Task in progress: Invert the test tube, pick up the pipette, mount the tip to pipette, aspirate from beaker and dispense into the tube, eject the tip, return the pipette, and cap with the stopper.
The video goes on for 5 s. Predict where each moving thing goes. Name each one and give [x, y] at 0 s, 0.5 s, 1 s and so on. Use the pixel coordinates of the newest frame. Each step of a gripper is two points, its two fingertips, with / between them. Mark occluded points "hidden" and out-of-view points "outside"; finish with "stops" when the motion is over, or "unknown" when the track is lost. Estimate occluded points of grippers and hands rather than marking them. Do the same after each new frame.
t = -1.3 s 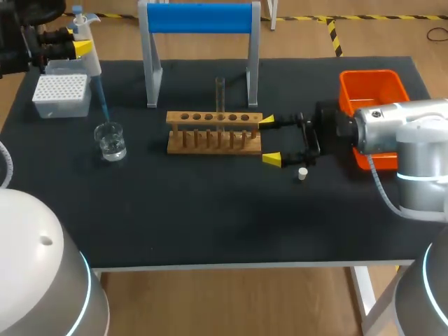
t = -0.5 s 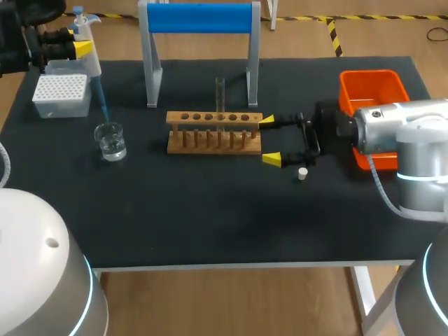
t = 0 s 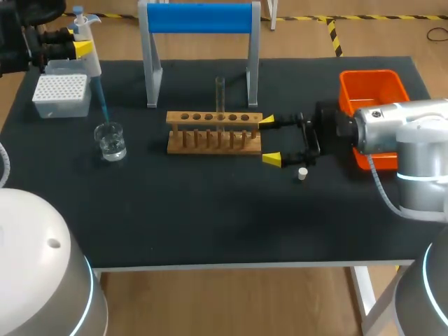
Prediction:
white pipette with blue tip: [90, 55] [90, 55] [90, 55] [90, 55] [90, 55] [90, 55] [90, 55] [90, 55] [89, 60] [89, 67] [91, 73]
robot's left gripper: [89, 36]/[92, 43] [89, 36]/[92, 43] [89, 36]/[92, 43] [89, 36]/[92, 43] [89, 36]/[92, 43] [89, 36]/[92, 43] [89, 36]/[92, 43] [89, 36]/[92, 43] [88, 37]/[91, 43] [87, 48]/[90, 54] [90, 55]/[93, 61]
robot's right gripper: [260, 157]/[256, 128] [249, 160]/[244, 131] [207, 155]/[207, 127] [176, 156]/[182, 127] [161, 158]/[171, 131] [149, 159]/[162, 132] [144, 160]/[158, 133] stops

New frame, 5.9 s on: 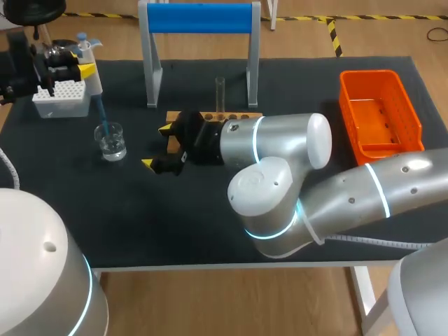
robot's right gripper: [142, 162]/[157, 134] [142, 162]/[157, 134] [142, 162]/[157, 134] [142, 162]/[157, 134] [142, 162]/[157, 134] [140, 160]/[155, 133] [146, 147]/[158, 118] [159, 111]/[168, 82] [166, 86]/[168, 57] [151, 61]/[147, 39] [132, 37]/[132, 36]

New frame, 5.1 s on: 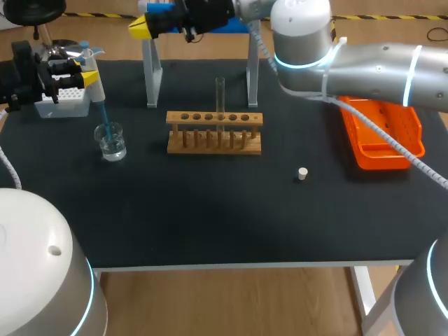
robot's right gripper: [128, 33]/[128, 33] [106, 32]/[106, 32] [90, 32]/[90, 32] [76, 32]/[76, 32] [70, 34]/[70, 34] [69, 38]/[69, 38] [70, 41]/[70, 41] [73, 50]/[73, 50] [70, 42]/[70, 42] [92, 37]/[91, 20] [155, 57]/[150, 33]

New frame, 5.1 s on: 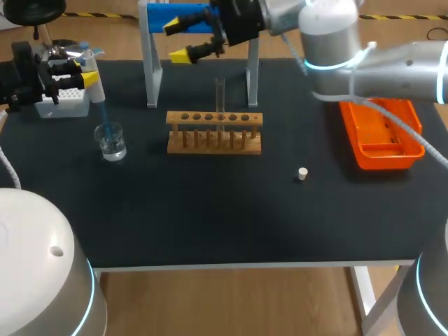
robot's right gripper: [167, 58]/[162, 34] [217, 61]/[210, 37] [236, 75]/[229, 52] [239, 99]/[232, 75] [234, 108]/[229, 84] [224, 111]/[221, 87] [215, 110]/[213, 85] [211, 109]/[210, 84] [209, 112]/[208, 87] stops

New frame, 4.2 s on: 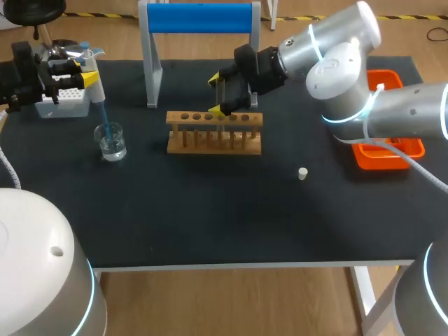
white pipette with blue tip: [95, 85] [95, 81] [94, 77] [98, 68] [108, 53] [119, 38] [147, 18] [174, 1] [198, 0] [206, 1] [212, 4]
robot's left gripper: [94, 66]/[97, 73] [94, 66]/[97, 73] [92, 58]/[96, 65] [94, 51]/[98, 58] [100, 42]/[104, 49] [120, 17]/[123, 24] outside outside outside outside outside

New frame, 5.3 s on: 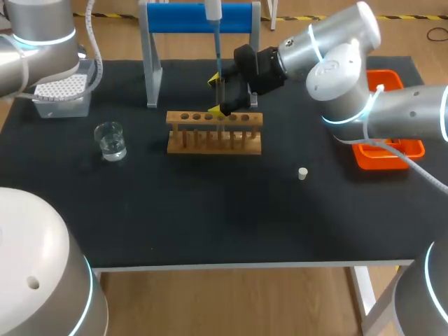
white pipette with blue tip: [213, 6] [213, 7] [211, 10] [214, 9] [215, 10] [215, 12] [216, 15] [217, 18] [217, 23] [218, 27] [219, 31]
robot's left gripper: outside outside outside outside outside outside outside outside outside/[221, 4] [224, 3]/[223, 9] [225, 7]/[224, 13]

